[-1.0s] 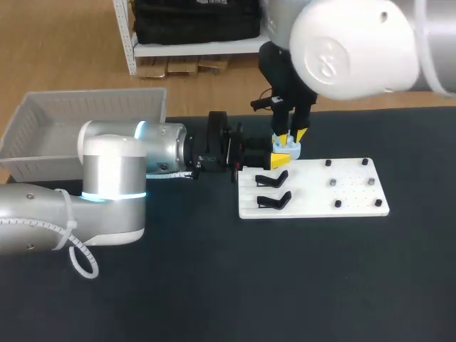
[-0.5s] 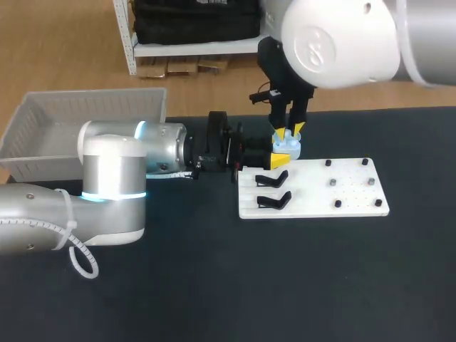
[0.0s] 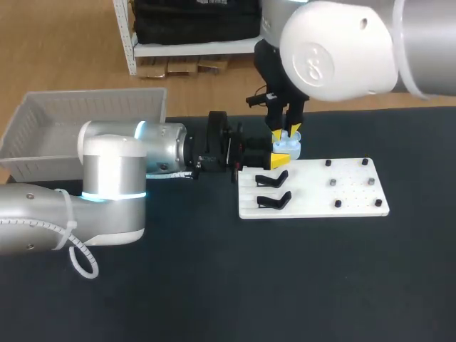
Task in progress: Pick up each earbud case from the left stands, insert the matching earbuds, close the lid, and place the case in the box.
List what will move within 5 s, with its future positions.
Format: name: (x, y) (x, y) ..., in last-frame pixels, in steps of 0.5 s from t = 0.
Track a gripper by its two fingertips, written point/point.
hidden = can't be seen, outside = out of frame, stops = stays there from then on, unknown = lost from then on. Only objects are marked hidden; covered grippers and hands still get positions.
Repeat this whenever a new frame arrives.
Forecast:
light blue earbud case: (286, 146) (286, 146) (286, 146) (286, 146) (286, 146) (286, 146) (286, 146) (286, 146) (286, 147) (272, 137) (220, 112)
robot's left gripper: (290, 148)/(289, 157) (290, 148)/(289, 157) (290, 148)/(289, 157) (290, 148)/(289, 156) (290, 148)/(290, 157) (290, 148)/(290, 157) (290, 148)/(289, 157) (290, 148)/(289, 157) (290, 148)/(289, 157) (284, 142)/(284, 151) (222, 109)/(223, 118)
robot's right gripper: (280, 138)/(288, 136) (281, 140)/(289, 138) (281, 140)/(289, 138) (280, 141)/(288, 138) (280, 143)/(287, 141) (272, 145)/(292, 138) (282, 116)/(327, 116) (298, 123)/(341, 128) (297, 138)/(340, 141) (319, 118)/(363, 124) (326, 125)/(370, 133)

